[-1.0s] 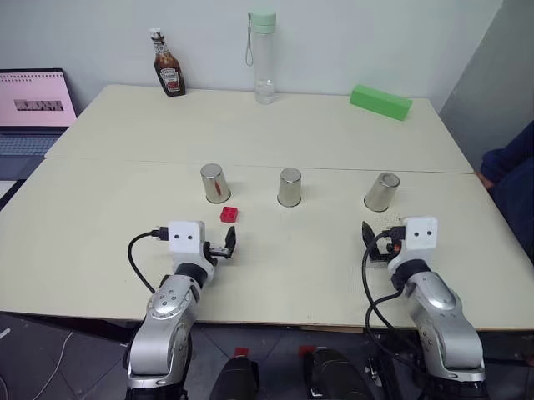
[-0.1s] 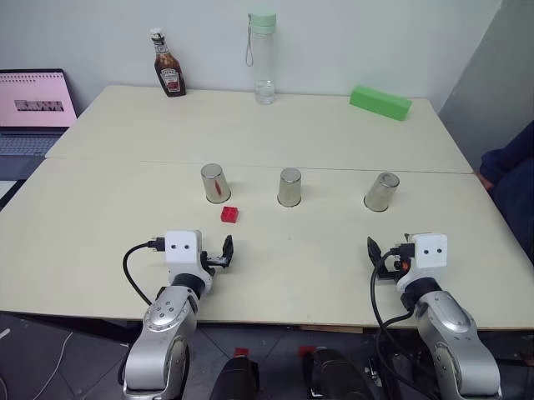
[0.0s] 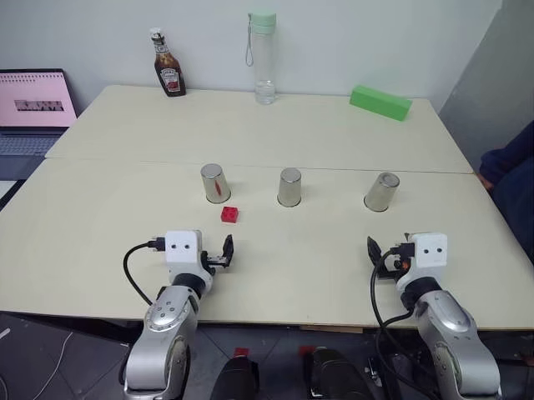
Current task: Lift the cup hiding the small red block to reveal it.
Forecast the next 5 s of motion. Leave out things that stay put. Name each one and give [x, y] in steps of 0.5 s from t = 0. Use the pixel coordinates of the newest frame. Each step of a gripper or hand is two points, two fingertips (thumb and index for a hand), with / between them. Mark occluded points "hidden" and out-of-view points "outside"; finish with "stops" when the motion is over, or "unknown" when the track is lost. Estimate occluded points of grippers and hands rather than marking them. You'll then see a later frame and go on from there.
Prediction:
steel cup: [215, 183] [215, 183] [215, 183] [215, 183] [225, 208] [219, 184] [243, 185] [273, 187] [291, 188] stops
steel cup: [290, 188] [290, 188] [290, 188] [290, 188] [290, 188] [290, 188] [261, 186] [226, 184] [205, 182] stops
left gripper: [191, 234]/[230, 234] [192, 233]/[231, 233] [192, 229]/[231, 230] [193, 228]/[232, 229] [194, 227]/[232, 227] [195, 224]/[234, 225] [197, 224]/[235, 225] [199, 224]/[237, 226] [200, 224]/[238, 226] [210, 219]/[246, 223] [255, 196]/[282, 211]
right gripper: [368, 236]/[406, 233] [368, 232]/[406, 229] [369, 232]/[406, 229] [370, 231]/[407, 228] [370, 230]/[408, 227] [373, 229]/[411, 227] [374, 229]/[413, 226] [375, 228]/[413, 225] [375, 227]/[413, 225] [364, 227]/[401, 221] [332, 227]/[362, 209]
hand on the left: outside outside [497, 178]/[484, 184] [236, 179]/[199, 161] [240, 216]/[210, 219] [233, 193]/[208, 198] outside outside outside [339, 168]/[309, 157] outside
hand on the right: outside outside outside [532, 140]/[522, 148] [511, 136]/[484, 148] [476, 133]/[461, 141] [341, 144]/[328, 143] [257, 179]/[237, 167] [261, 172]/[239, 159] [479, 63]/[471, 68] outside

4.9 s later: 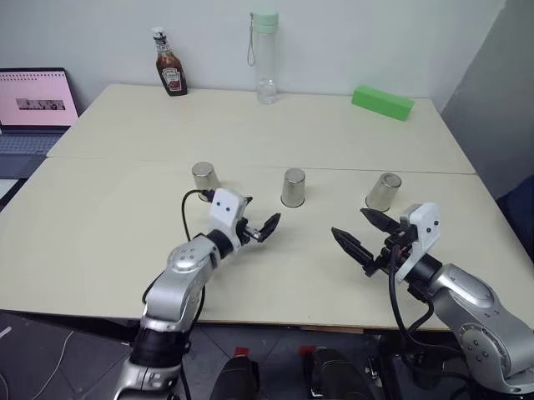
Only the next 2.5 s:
steel cup: [293, 188] [294, 186] [294, 184] [270, 179] [252, 192] [249, 197]
left gripper: [252, 198]/[279, 213] [266, 188]/[292, 199] [279, 178]/[305, 185] [257, 172]/[283, 178] [239, 184]/[265, 189] [233, 189]/[263, 197]
right gripper: [331, 227]/[360, 209] [337, 224]/[368, 208] [343, 221]/[376, 207] stops

